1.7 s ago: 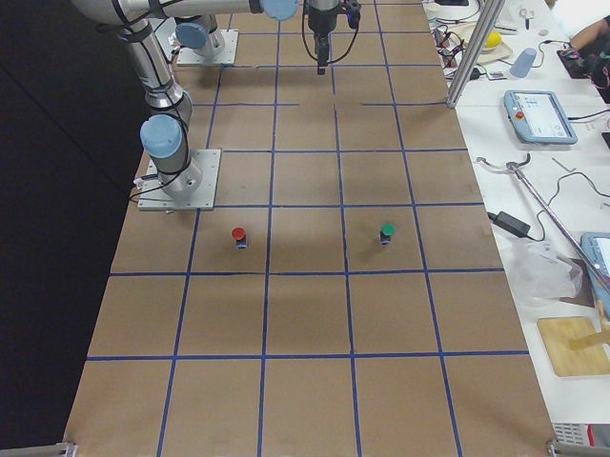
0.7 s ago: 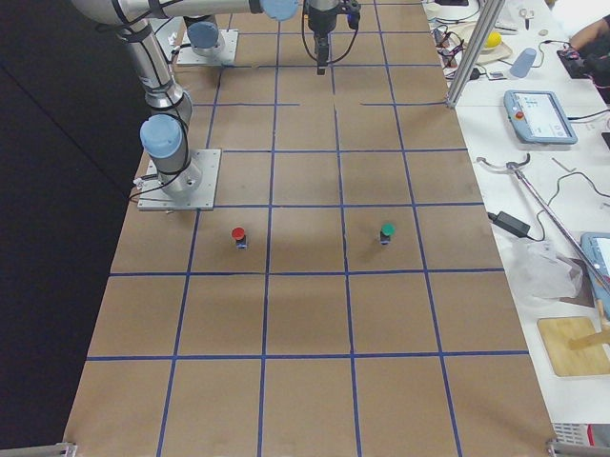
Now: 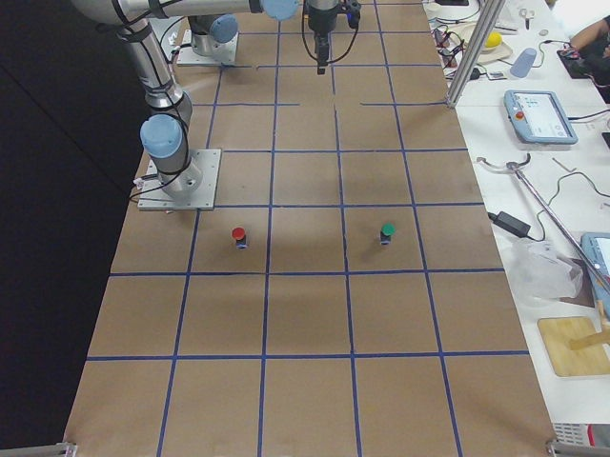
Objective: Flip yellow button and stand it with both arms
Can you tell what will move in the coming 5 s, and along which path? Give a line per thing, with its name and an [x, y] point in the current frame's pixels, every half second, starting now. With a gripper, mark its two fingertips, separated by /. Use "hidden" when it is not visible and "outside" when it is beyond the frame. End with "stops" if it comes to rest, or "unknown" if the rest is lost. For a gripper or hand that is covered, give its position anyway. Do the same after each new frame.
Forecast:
robot's left gripper: outside outside/[310, 3] [309, 1]/[310, 8] [308, 5]/[309, 10] [310, 3]/[310, 7] [310, 1]/[310, 3] [313, 16]/[312, 15] [318, 15]/[316, 9] [319, 4]/outside outside outside
robot's right gripper: [319, 55]/[321, 74] [319, 54]/[322, 73] [320, 53]/[323, 72] [321, 54]/[323, 72] [321, 53]/[323, 72] [321, 53]/[323, 72] [322, 54]/[324, 73] [324, 52]/[322, 74] [328, 35]/[318, 64] [334, 4]/[318, 34] outside/[304, 8]

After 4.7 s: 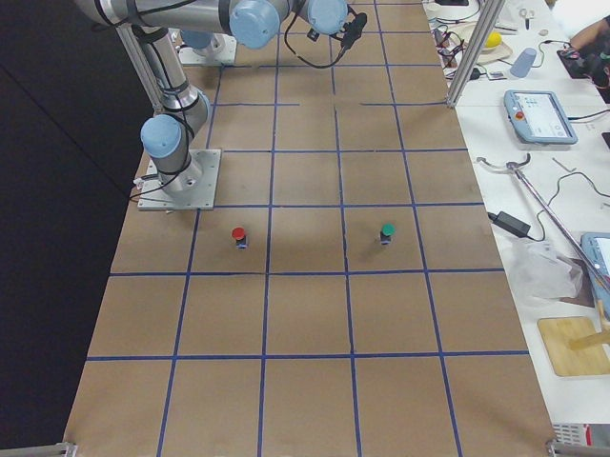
yellow push button: hidden hidden hidden hidden hidden hidden hidden hidden [294, 49] [297, 91] [301, 134]
robot's left gripper: outside outside outside outside outside outside [312, 1]/outside [310, 5]/outside [315, 15]/outside [321, 4]/[325, 4] outside
robot's right gripper: outside/[314, 19] outside/[300, 7] outside/[296, 7] outside/[297, 8] outside/[300, 9] outside/[304, 1] outside/[304, 0] [314, 9]/[305, 20] [302, 40]/[298, 52] [296, 80]/[299, 91] [299, 128]/[308, 135]

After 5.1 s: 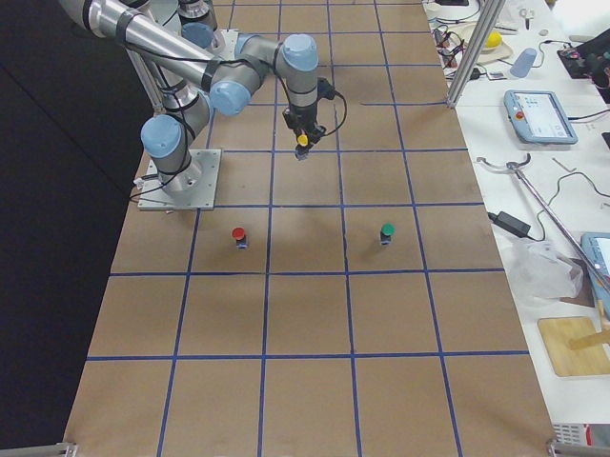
yellow push button: [302, 146] [305, 183] [308, 221] [309, 233] [308, 235] stops
robot's right gripper: [300, 141]/[310, 147] [302, 185]/[315, 187] [302, 222]/[315, 220] [301, 234]/[313, 231] [297, 230]/[325, 225] [303, 197]/[334, 200] [322, 142]/[354, 149] [315, 88]/[342, 102] [311, 72]/[332, 89] [315, 62]/[324, 81] [329, 56]/[332, 74]

